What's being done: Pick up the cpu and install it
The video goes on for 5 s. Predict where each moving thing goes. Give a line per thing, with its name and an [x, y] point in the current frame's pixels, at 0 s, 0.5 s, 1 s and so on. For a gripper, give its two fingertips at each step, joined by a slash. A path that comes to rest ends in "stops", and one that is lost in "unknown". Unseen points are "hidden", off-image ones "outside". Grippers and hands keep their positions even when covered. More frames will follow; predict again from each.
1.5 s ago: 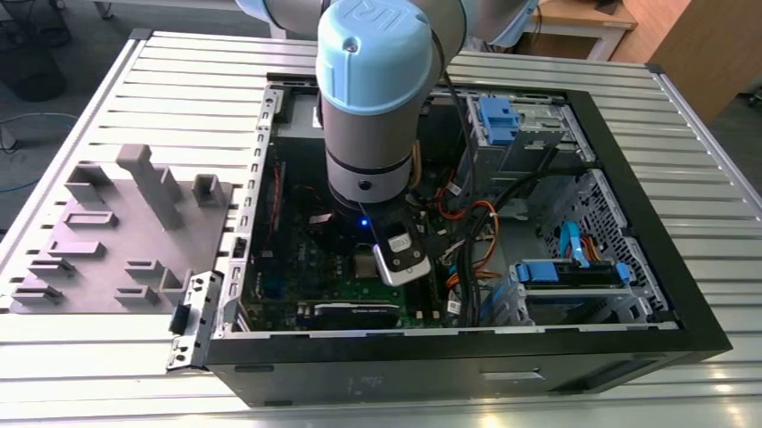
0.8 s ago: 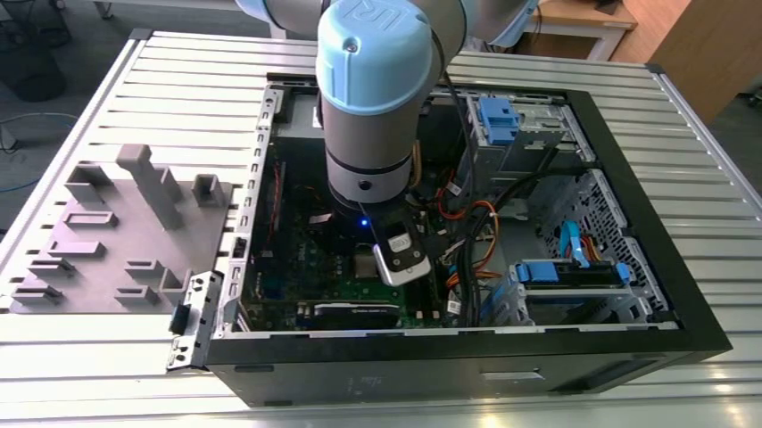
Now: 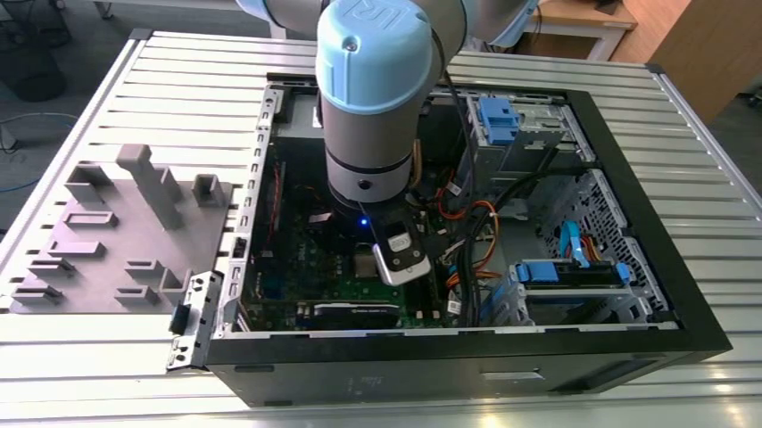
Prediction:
square silver CPU: [366, 265] [366, 264] [366, 262] [366, 261] [366, 258] [366, 256] [366, 253] [366, 251] [366, 248] stops
gripper: [382, 272]/[359, 270] [382, 270]/[359, 269] [382, 269]/[359, 267] [383, 266]/[360, 264] [383, 263]/[360, 261] [383, 263]/[360, 261] [383, 262]/[360, 260] [384, 256]/[360, 254] stops

